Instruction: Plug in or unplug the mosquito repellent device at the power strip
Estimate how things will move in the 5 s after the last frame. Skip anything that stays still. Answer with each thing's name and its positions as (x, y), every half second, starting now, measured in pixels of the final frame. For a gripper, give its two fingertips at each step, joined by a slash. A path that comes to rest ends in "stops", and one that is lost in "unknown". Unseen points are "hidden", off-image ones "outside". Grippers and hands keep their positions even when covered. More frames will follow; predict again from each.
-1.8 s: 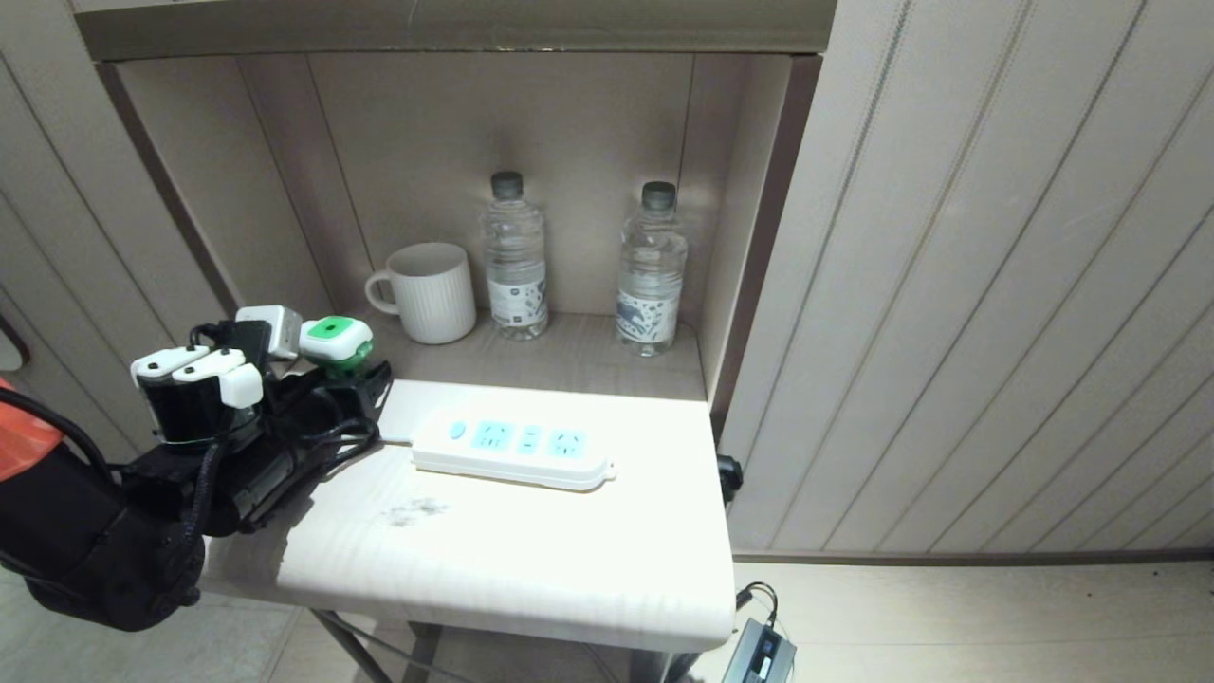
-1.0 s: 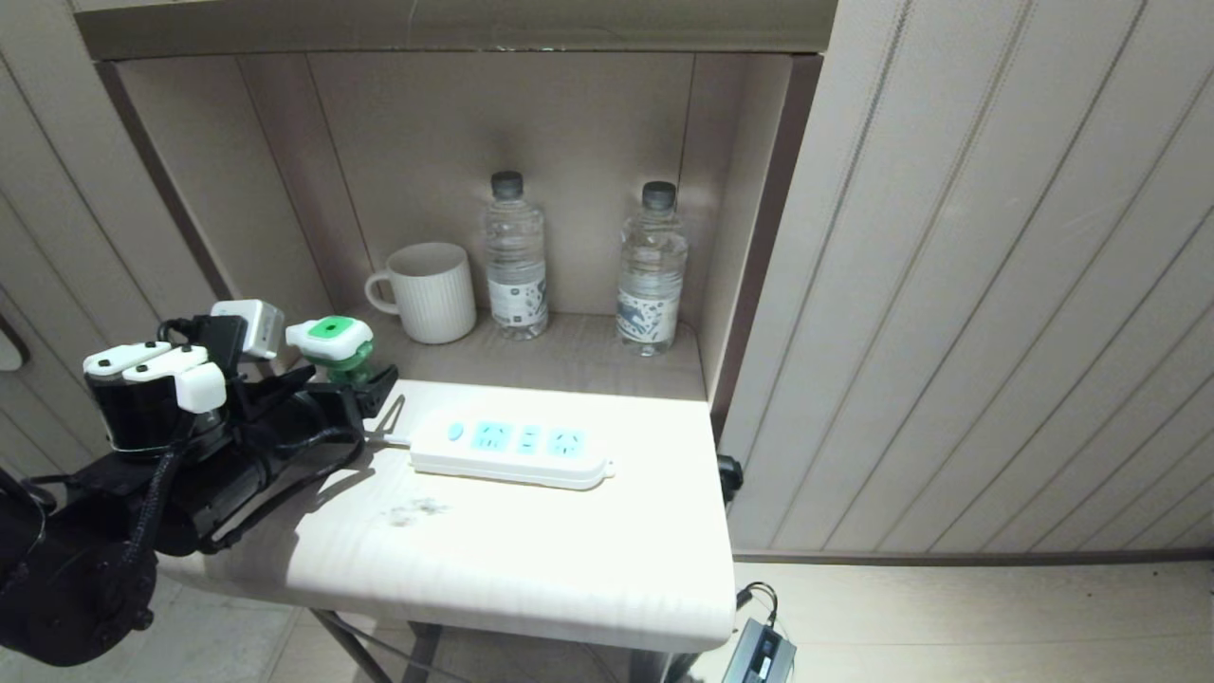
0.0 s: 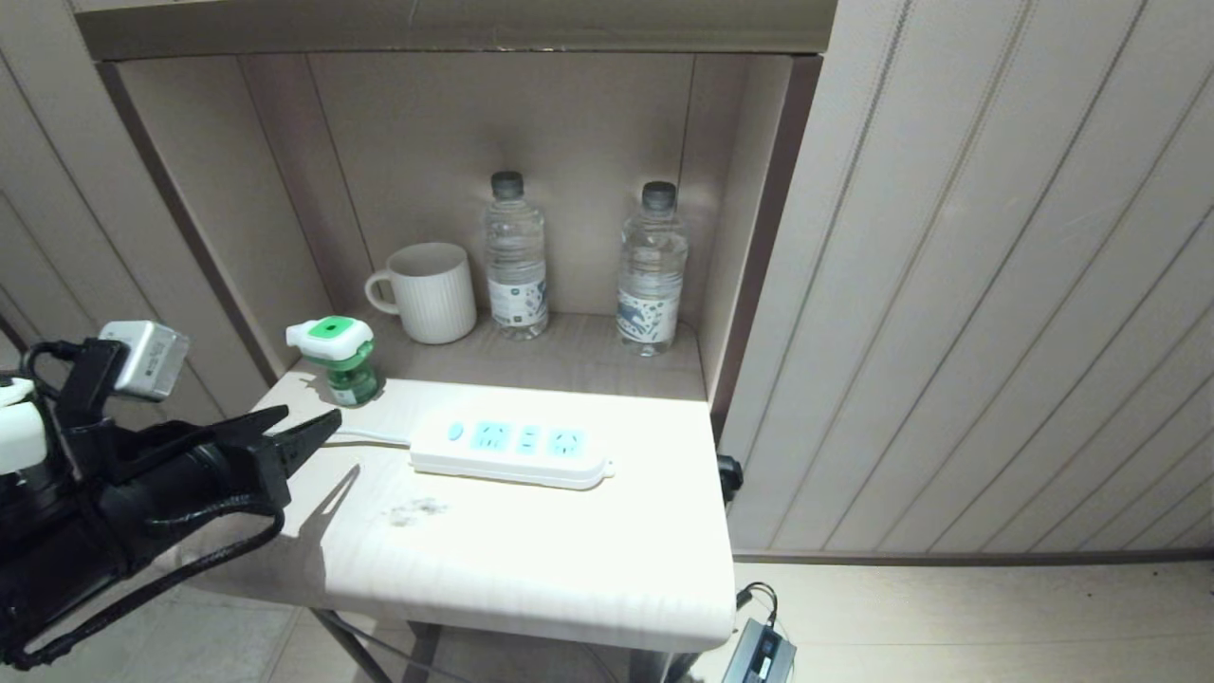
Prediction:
robot's left gripper: (293, 418)/(343, 423) (267, 368)/(269, 368) (225, 329)/(227, 328) (268, 341)/(270, 340) (272, 328)/(274, 327) (259, 350)/(261, 349) (267, 355)/(270, 354) (289, 354)/(291, 353) (304, 348)/(306, 347) (311, 346)/(312, 345) (314, 341)/(315, 340)

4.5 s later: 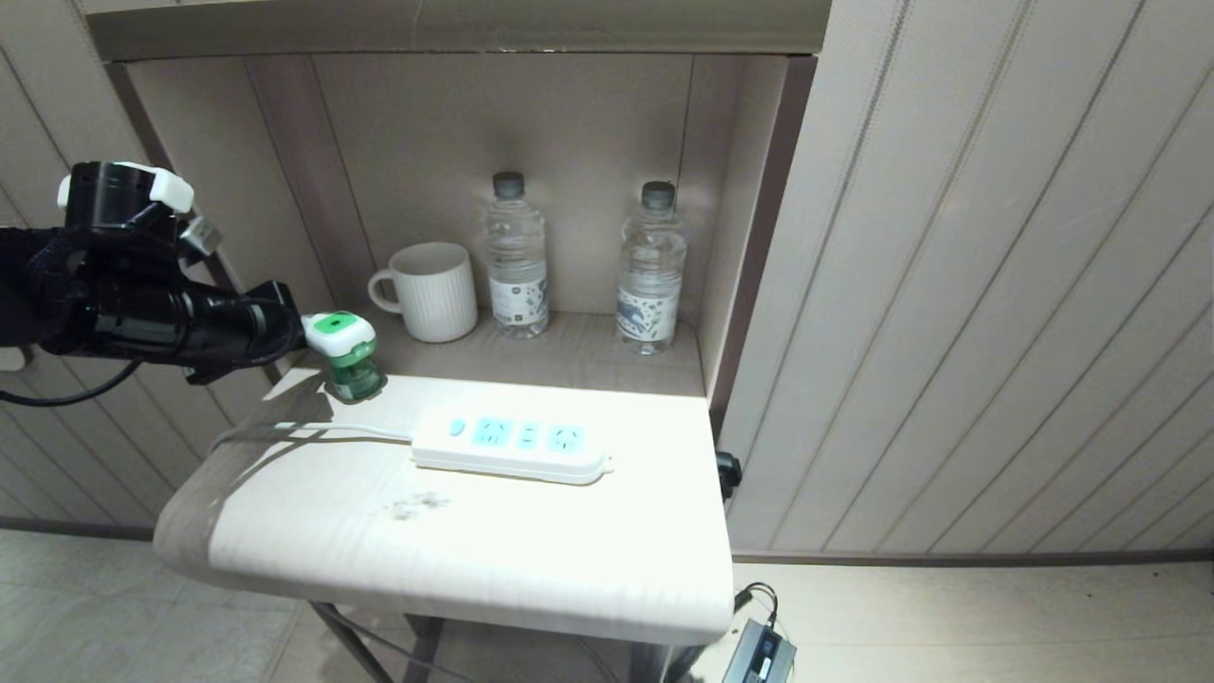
robot's left gripper: (311, 345)/(313, 344) (314, 341)/(315, 340) (309, 365)/(311, 365) (305, 359)/(307, 358) (309, 338)/(311, 338) (307, 346)/(309, 345) (303, 320)/(304, 319) (370, 297)/(372, 296) (397, 308)/(399, 307) (376, 324)/(378, 323) (374, 335)/(376, 334)

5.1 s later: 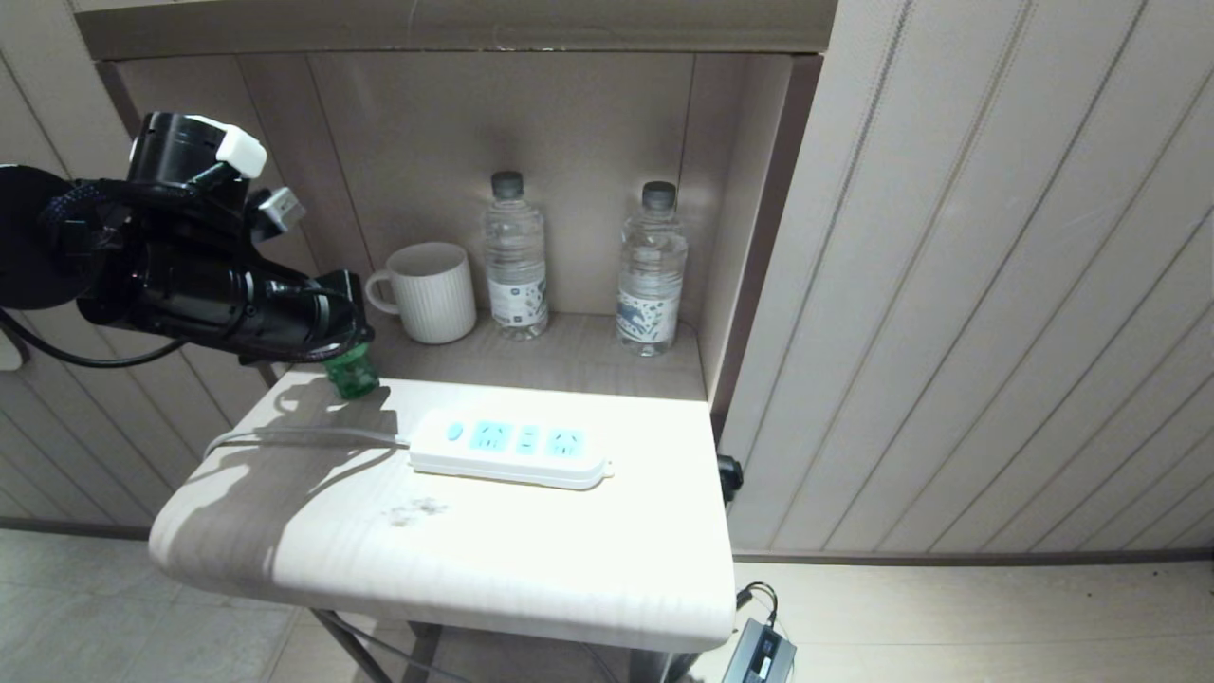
robot's left gripper: (372, 338)/(374, 337) (361, 351)/(363, 351) (356, 359)/(358, 359) (351, 370)/(353, 369) (326, 360)/(328, 360) (261, 339)/(280, 335) (241, 312)/(317, 302) (253, 309)/(347, 294) (269, 331)/(367, 316) (283, 326)/(380, 311) (285, 330)/(381, 315)

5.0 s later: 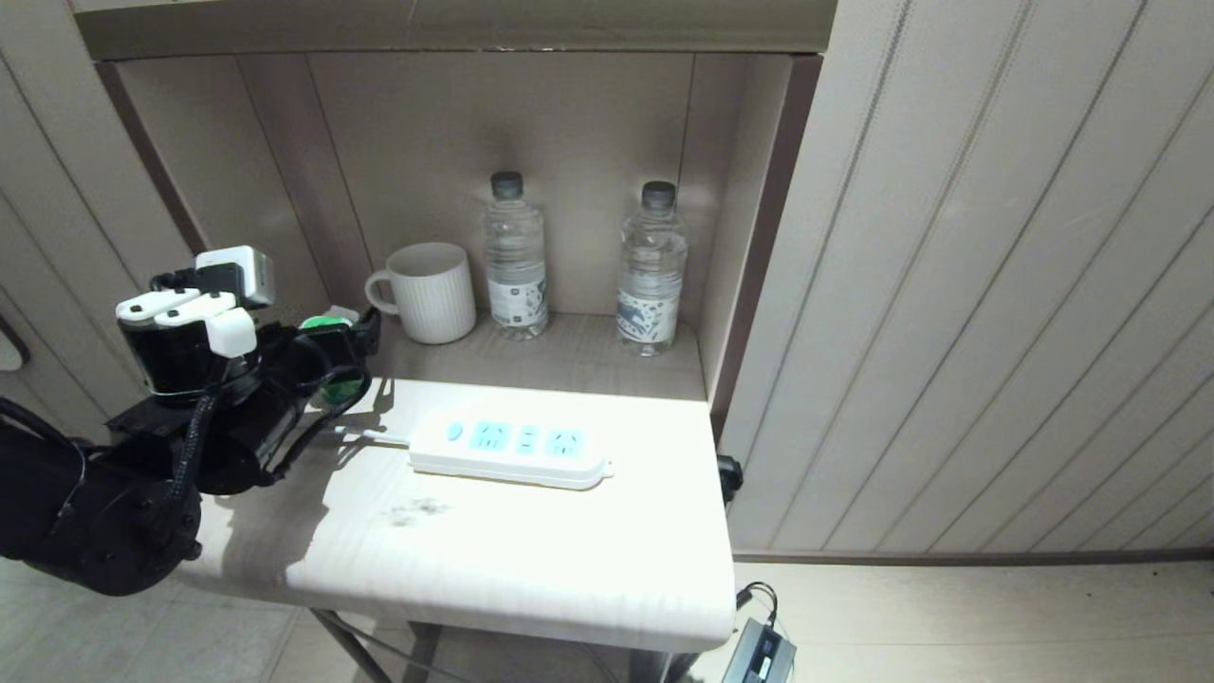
green and white mosquito repellent device: (334, 357) (334, 357) (334, 357) (332, 357) (309, 337) (257, 348) (236, 472) (225, 587) (219, 573) (198, 574) (166, 586)
robot's left gripper: (285, 330)/(381, 315) (292, 332)/(386, 318) (299, 329)/(378, 317) (312, 327)/(362, 321) (290, 312)/(343, 304) (236, 301)/(301, 295) (250, 427)/(316, 423) (266, 545)/(326, 535) (261, 537)/(321, 524) (270, 543)/(326, 527) (248, 539)/(304, 522)

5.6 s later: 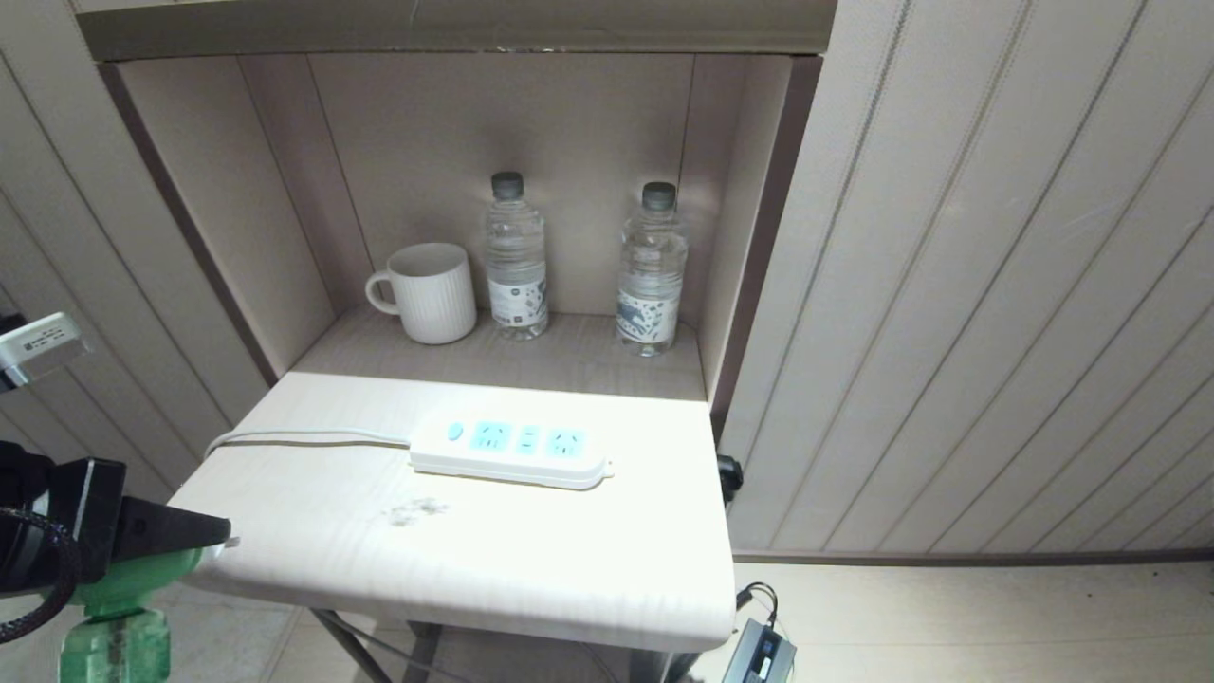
green and white mosquito repellent device: (129, 600) (66, 601) (46, 605) (67, 608) (105, 617) (149, 633) (120, 655) (92, 664) (203, 556) (194, 595) (302, 593)
white power strip: (510, 446) (510, 446) (512, 462) (518, 501) (523, 532) (527, 552) stops
robot's left gripper: (164, 551)/(231, 537) (86, 553)/(166, 539) (79, 550)/(158, 536) (96, 551)/(174, 538) (148, 571)/(219, 560) (181, 591)/(251, 580) (161, 593)/(232, 582) (120, 634)/(196, 622) (235, 519)/(297, 515) (223, 558)/(300, 553) (337, 588)/(409, 589)

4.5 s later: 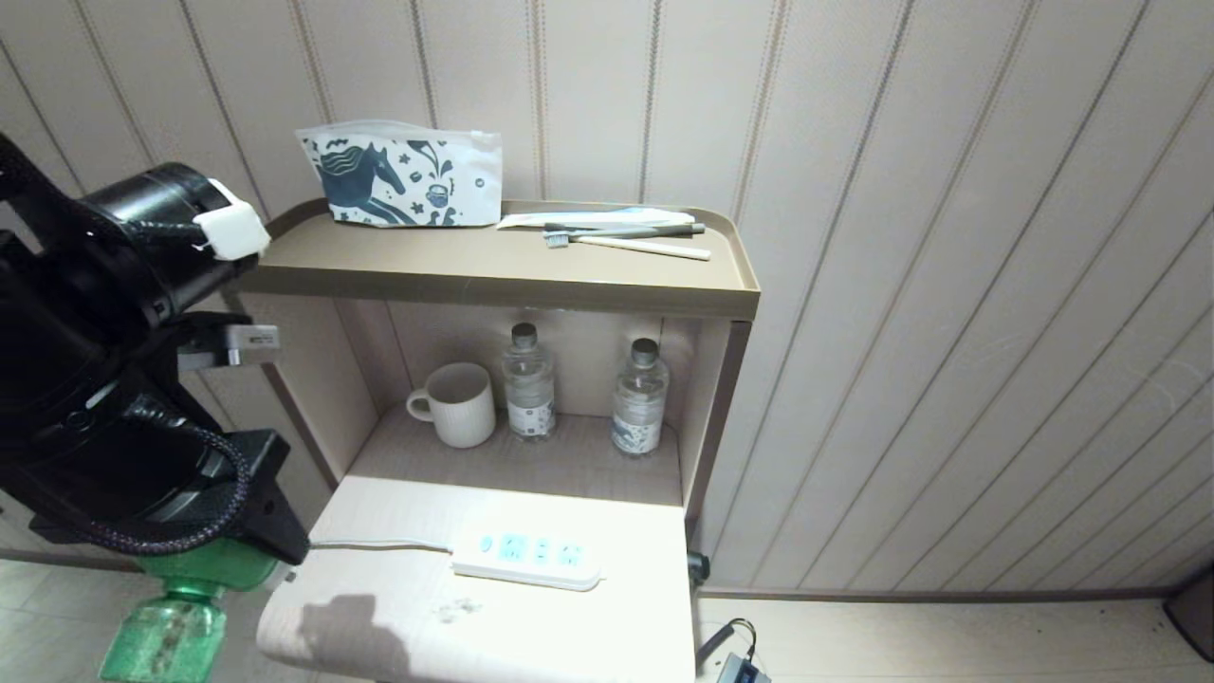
green and white mosquito repellent device: (194, 598) (310, 593) (426, 588) (480, 579) (493, 567) (495, 560) (497, 556) (497, 561) (500, 557) (508, 552) (508, 552)
robot's left gripper: (226, 564)/(303, 561) (349, 583)/(420, 583) (450, 570)/(507, 568) (475, 573)/(528, 572) (487, 557)/(538, 555) (486, 554)/(535, 550) (486, 546)/(535, 542) (484, 556)/(533, 552) (492, 549)/(539, 544) stops

